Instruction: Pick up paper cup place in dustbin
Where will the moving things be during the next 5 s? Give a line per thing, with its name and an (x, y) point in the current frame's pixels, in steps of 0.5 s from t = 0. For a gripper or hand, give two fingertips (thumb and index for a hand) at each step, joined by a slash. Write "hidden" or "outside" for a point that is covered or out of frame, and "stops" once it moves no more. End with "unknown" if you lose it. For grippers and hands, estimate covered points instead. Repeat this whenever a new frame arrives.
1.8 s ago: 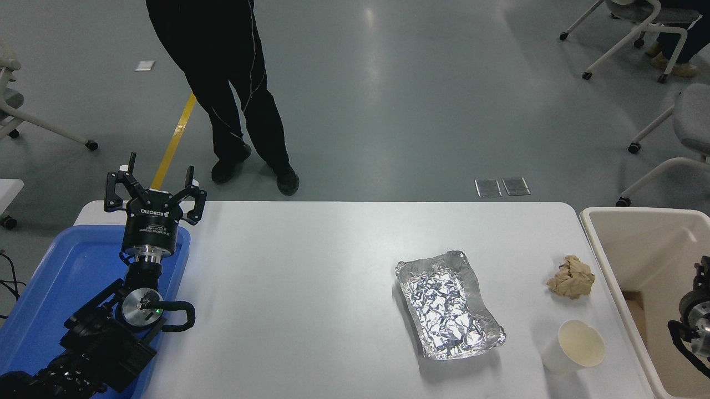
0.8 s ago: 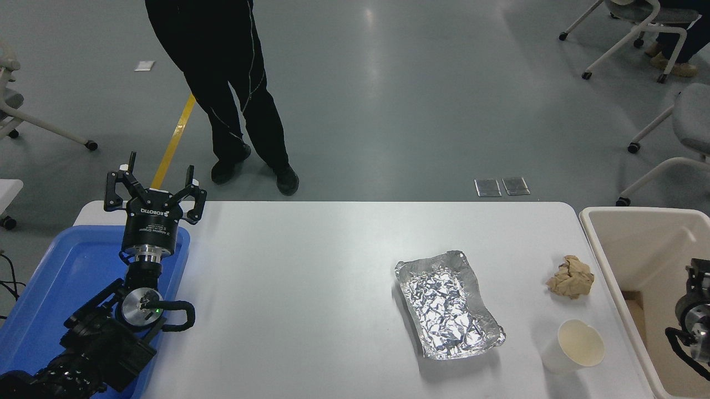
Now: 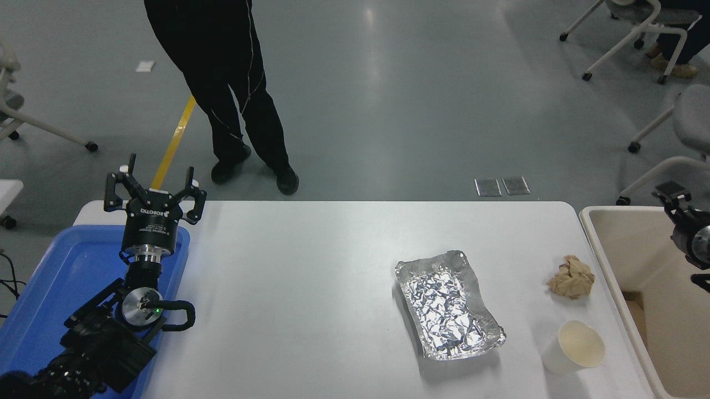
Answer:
white paper cup: (575, 347) (575, 347) (575, 347) (575, 347) (575, 347) (575, 347) (575, 347) (575, 347) (585, 342) (598, 329) (604, 278)
human hand: outside outside outside outside outside outside outside outside outside (256, 40)/(263, 46) (193, 41)/(196, 49)
robot's right gripper: (663, 206)/(677, 247) (599, 159)/(639, 187) (546, 182)/(605, 196) (544, 183)/(610, 192) (605, 246)/(665, 271) (647, 317)/(704, 352) (600, 356)/(646, 395) (580, 349)/(621, 388) (595, 369)/(595, 369) (614, 348)/(614, 348) (623, 295)/(623, 295)

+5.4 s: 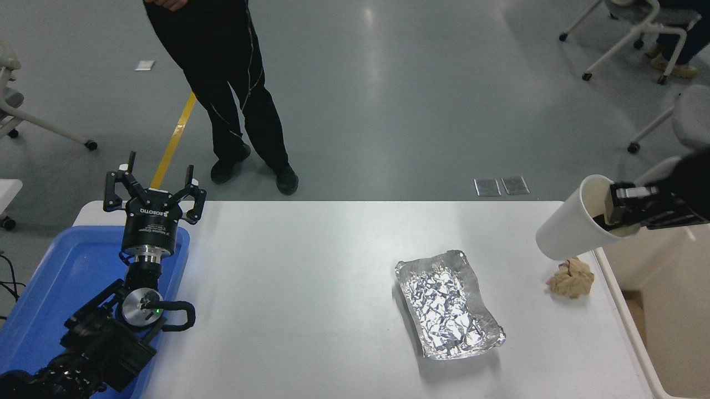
white paper cup: (584, 219) (558, 199) (600, 180) (675, 193) (708, 225) hidden (709, 354) hidden hidden hidden hidden
human hand: (159, 2)/(149, 1) outside outside outside outside outside (270, 16)/(277, 25) outside outside outside outside
robot's right gripper: (601, 229)/(601, 229) (564, 216)/(564, 216) (602, 181)/(602, 181) (698, 197)/(698, 197) outside outside outside outside (642, 195)/(684, 228) (540, 207)/(597, 218) (553, 235)/(627, 237)

